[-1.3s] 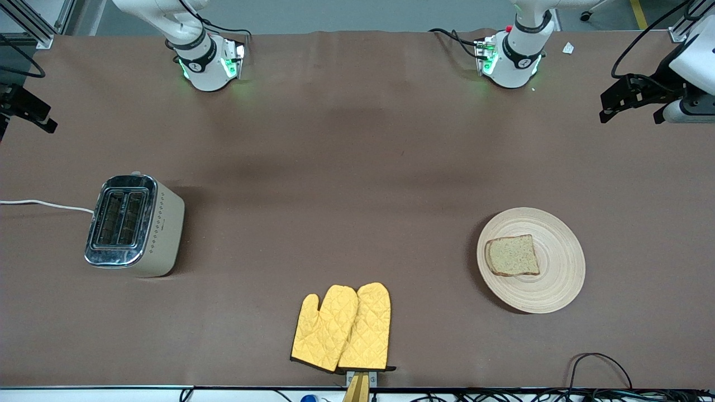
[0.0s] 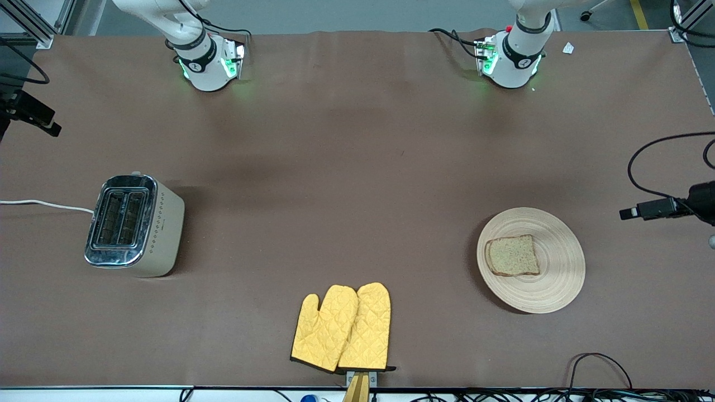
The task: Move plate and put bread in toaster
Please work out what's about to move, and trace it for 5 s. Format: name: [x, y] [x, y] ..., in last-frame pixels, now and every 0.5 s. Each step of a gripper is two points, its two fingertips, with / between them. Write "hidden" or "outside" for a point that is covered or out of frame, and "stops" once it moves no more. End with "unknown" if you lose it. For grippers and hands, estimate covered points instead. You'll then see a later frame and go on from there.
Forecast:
round wooden plate: [531, 260] [531, 260] [531, 260] [523, 258] [483, 245] [443, 233] [402, 223] [361, 215] stops
slice of bread: [513, 256] [513, 256] [513, 256] [505, 253] [467, 238] [428, 224] [389, 213] [348, 207] stops
robot's left gripper: [621, 215]/[642, 216] [611, 232]/[620, 237] [591, 242]/[593, 247] [576, 252]/[578, 255] [562, 254]/[563, 254] [502, 245]/[502, 246] [433, 229]/[434, 230] [395, 219]/[396, 220] [400, 235]/[411, 240] [481, 279]/[498, 284] [536, 269]/[555, 275]
robot's right gripper: [9, 127]/[57, 133] [11, 126]/[58, 132] [11, 126]/[59, 132] [11, 126]/[59, 132] [11, 126]/[59, 132] [11, 126]/[59, 132] [11, 126]/[59, 132] [11, 126]/[59, 131] [29, 127]/[77, 130] [114, 127]/[156, 133] [245, 171]/[281, 182]

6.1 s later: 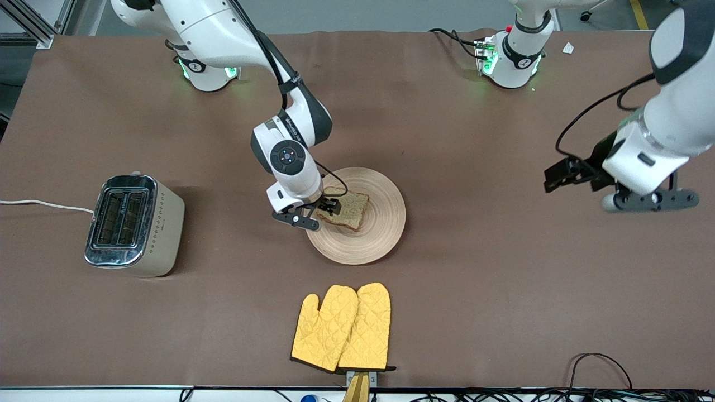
slice of bread: [343, 208] [343, 208] [344, 209] [349, 213] [318, 220] [218, 215] [142, 210] [93, 208] hidden hidden hidden
robot's left gripper: [547, 189]/[590, 188] [587, 143]/[637, 138] [595, 141]/[642, 136] [598, 139]/[645, 134] [600, 138]/[647, 133] [598, 141]/[645, 136] [597, 141]/[645, 136] [597, 141]/[645, 136] stops
robot's right gripper: [304, 205]/[331, 212] [311, 202]/[333, 208] [319, 204]/[327, 206] [325, 206]/[327, 207] [304, 210]/[306, 211] [193, 212]/[195, 212] [104, 207]/[106, 207] [68, 213]/[70, 213] [78, 220]/[81, 220] [114, 220]/[117, 221] [107, 215]/[135, 220]

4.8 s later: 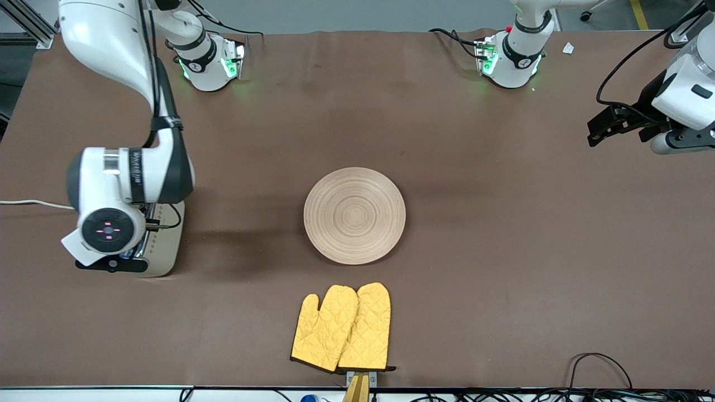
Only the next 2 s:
robot's right gripper: [120, 219]/[132, 221] [83, 200]/[123, 208] [35, 162]/[76, 165] [34, 143]/[77, 144] [31, 140]/[78, 140]

